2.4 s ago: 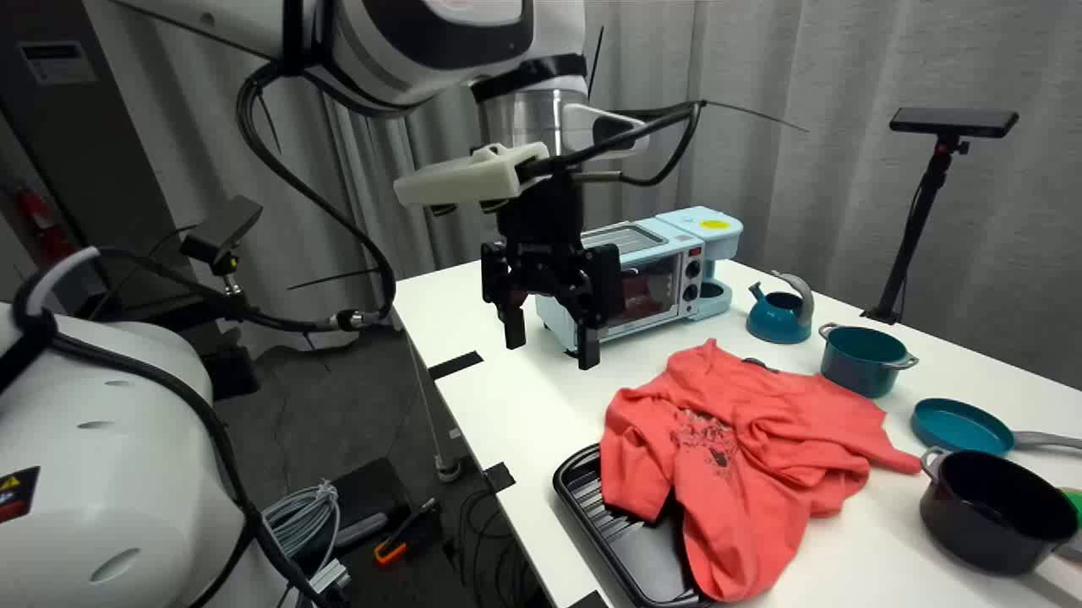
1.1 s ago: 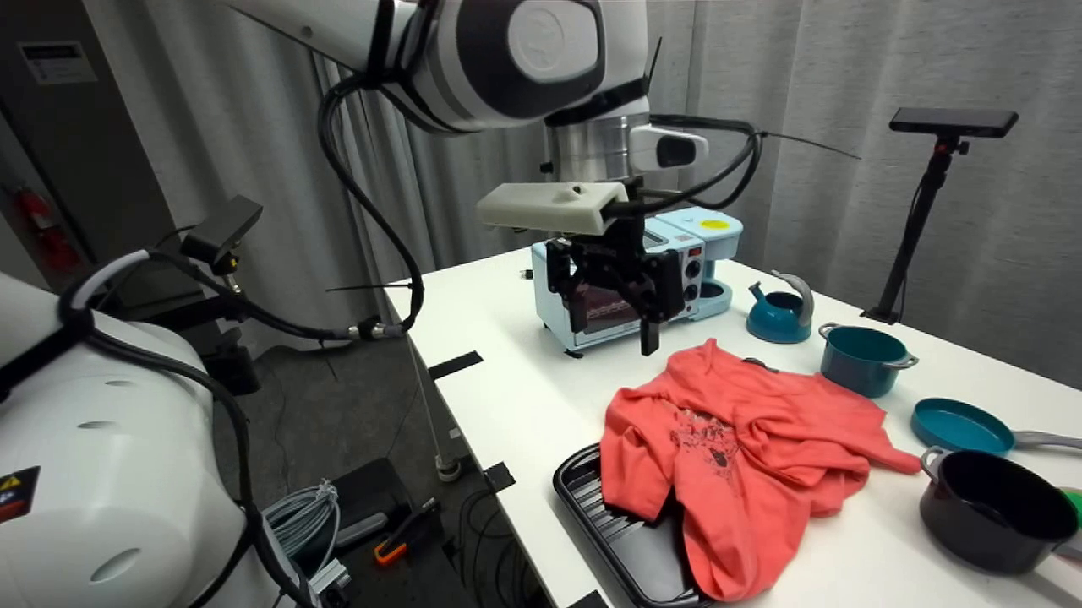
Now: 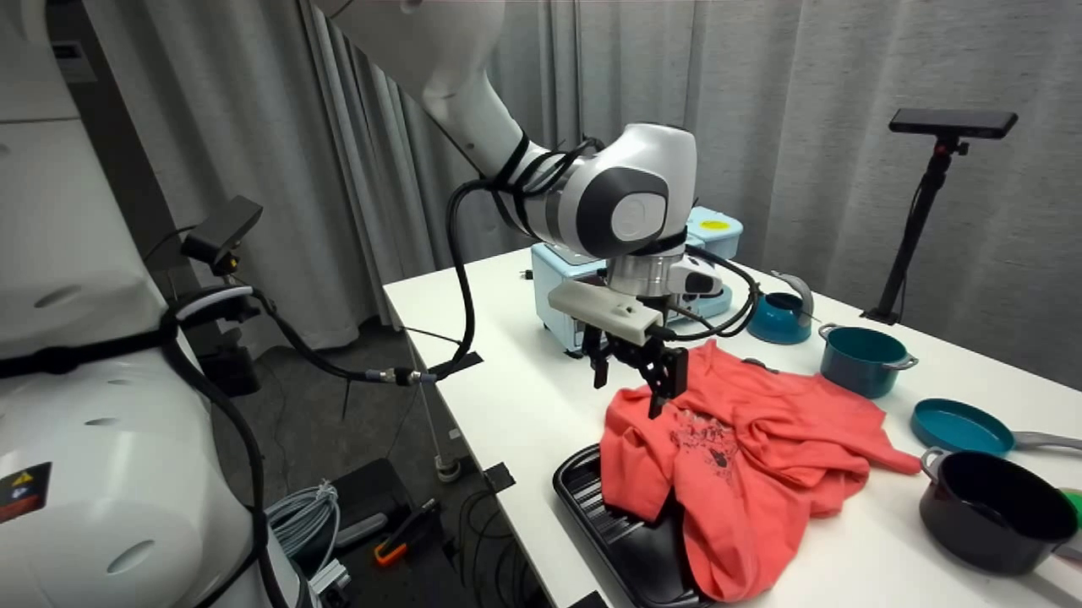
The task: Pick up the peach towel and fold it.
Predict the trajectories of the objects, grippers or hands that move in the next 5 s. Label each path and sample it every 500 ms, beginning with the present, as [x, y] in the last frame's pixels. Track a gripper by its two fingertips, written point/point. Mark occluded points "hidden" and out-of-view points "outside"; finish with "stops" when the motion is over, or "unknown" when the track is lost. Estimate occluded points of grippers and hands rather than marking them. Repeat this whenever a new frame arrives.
peach towel: [744, 456] [744, 456] [744, 456] [745, 459] [747, 461] [749, 460] [756, 451] [766, 417] [773, 405] [774, 421] [774, 421]
gripper: [653, 414]/[603, 387] [652, 421]/[602, 393] [660, 460]/[611, 431] [655, 494]/[610, 463] [647, 494]/[627, 479] [637, 480]/[631, 476] [667, 429]/[660, 425] [731, 349]/[724, 346] [757, 317]/[740, 309] [780, 338]/[740, 317] [752, 372]/[710, 347]

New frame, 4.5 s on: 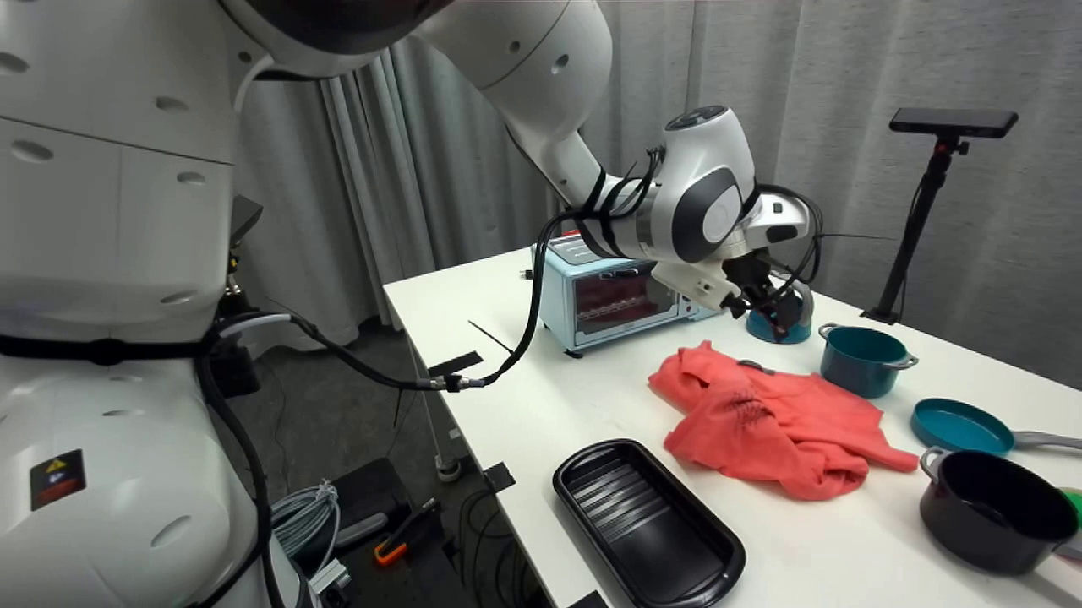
peach towel: [774, 421] [774, 421] [774, 421] [775, 422] [776, 423] [777, 423] [786, 416] [795, 407] [795, 412] stops
gripper: [780, 336]/[741, 316] [754, 370]/[713, 345] [725, 414]/[688, 386] [715, 448]/[679, 418] [712, 449]/[697, 436] [726, 435]/[723, 433] [791, 390]/[789, 388] [836, 361]/[828, 356] [875, 371]/[842, 347] [835, 361]/[795, 329] [760, 331]/[721, 307]

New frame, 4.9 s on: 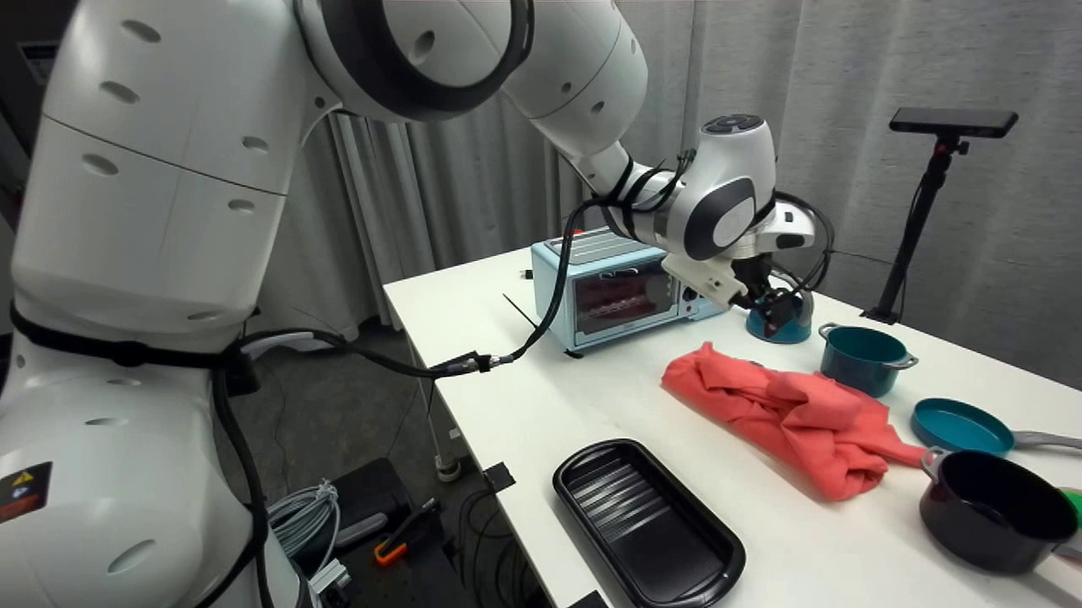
peach towel: [795, 417] [795, 417] [795, 417] [794, 417] [790, 417] [785, 416] [788, 418] [804, 422] [823, 432] [850, 458] [849, 458]
gripper: [770, 333]/[731, 308] [720, 340]/[682, 318] [705, 375]/[668, 351] [696, 388]/[660, 364] [691, 384]/[671, 371] [679, 376]/[676, 374] [693, 367]/[691, 365] [751, 354]/[749, 351] [811, 373]/[808, 370] [872, 432]/[869, 428] [869, 487]/[848, 458]

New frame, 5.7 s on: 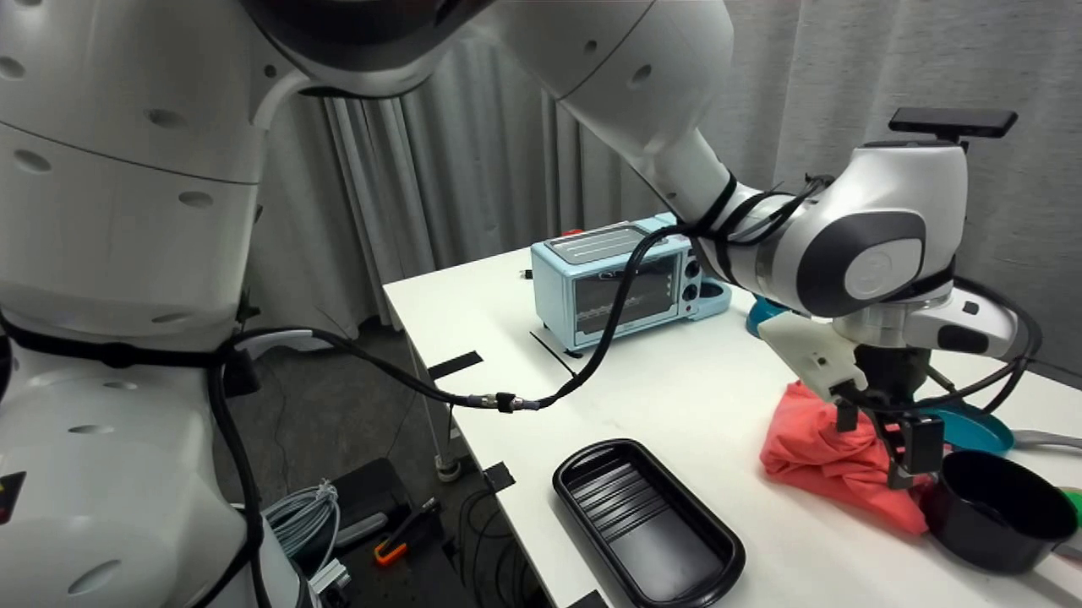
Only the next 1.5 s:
gripper: [897, 487]/[848, 435] [907, 443]/[848, 394] [908, 385]/[844, 336] [898, 382]/[835, 332]

